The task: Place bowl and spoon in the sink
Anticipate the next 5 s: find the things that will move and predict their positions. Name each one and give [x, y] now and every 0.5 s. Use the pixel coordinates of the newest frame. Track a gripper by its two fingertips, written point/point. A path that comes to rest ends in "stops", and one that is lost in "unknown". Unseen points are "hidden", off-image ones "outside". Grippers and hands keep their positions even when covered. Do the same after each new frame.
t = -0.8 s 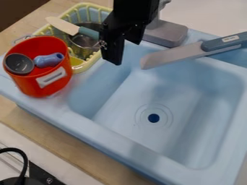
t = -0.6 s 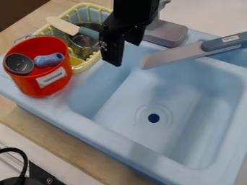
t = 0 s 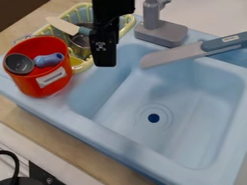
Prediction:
red pot with gray handles: [38, 66] [38, 66] [38, 66] [38, 66] [40, 65] [45, 65] [49, 64] [77, 71] [121, 83] [162, 98] [180, 102]
gray spoon with blue handle: [33, 63] [33, 63] [33, 63] [34, 63] [36, 62] [41, 61] [45, 61] [73, 68] [117, 81] [158, 97] [176, 102]
black robot gripper: [108, 44]/[105, 66] [81, 48]/[100, 63] [51, 57]/[90, 65] [46, 65]/[92, 72] [58, 69]/[98, 77] [65, 74]/[92, 81] [73, 78]/[86, 85] [102, 90]/[110, 95] [145, 105]/[153, 110] [185, 123]/[194, 127] [201, 127]/[210, 131]

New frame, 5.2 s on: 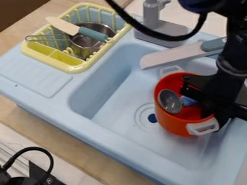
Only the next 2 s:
black robot gripper: [207, 126]/[215, 130] [206, 121]/[218, 127] [192, 114]/[220, 127] [176, 105]/[217, 126] [151, 89]/[188, 115]

